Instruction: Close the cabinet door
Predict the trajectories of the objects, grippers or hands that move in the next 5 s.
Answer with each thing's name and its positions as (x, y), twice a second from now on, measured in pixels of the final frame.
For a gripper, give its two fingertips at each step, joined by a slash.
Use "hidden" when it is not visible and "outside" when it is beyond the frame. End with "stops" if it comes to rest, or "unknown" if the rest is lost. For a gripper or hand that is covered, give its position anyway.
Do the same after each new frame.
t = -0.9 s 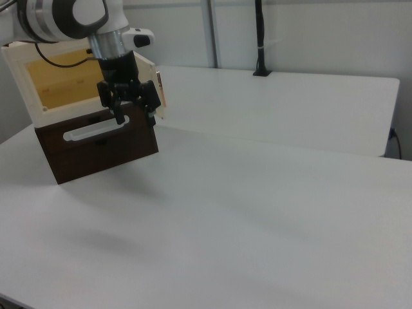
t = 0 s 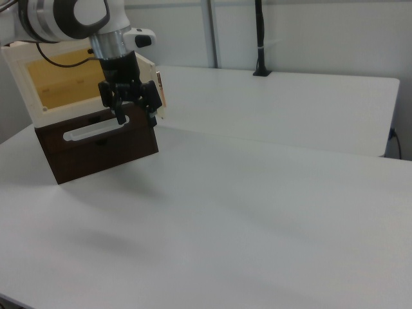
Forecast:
cream cabinet door with orange handle: (140, 79) (140, 79) (140, 79) (140, 79) (140, 79) (137, 80) (134, 82) (110, 81) (86, 79) (79, 79) (79, 78)
gripper: (154, 125)/(126, 123) (146, 129)/(136, 128) (147, 118)/(145, 118) (153, 79)/(152, 79) (160, 46)/(159, 46) (159, 54)/(159, 54) (145, 61)/(145, 61) (113, 63)/(113, 63) (72, 71)/(72, 71) (58, 62)/(58, 62) (77, 74)/(77, 74)

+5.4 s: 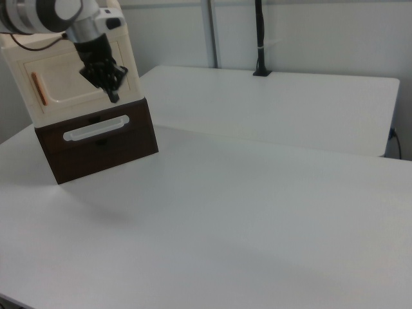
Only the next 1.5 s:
gripper: (117, 101)/(116, 101) (142, 123)/(139, 123) (155, 125)/(133, 124) (158, 122)/(131, 120)

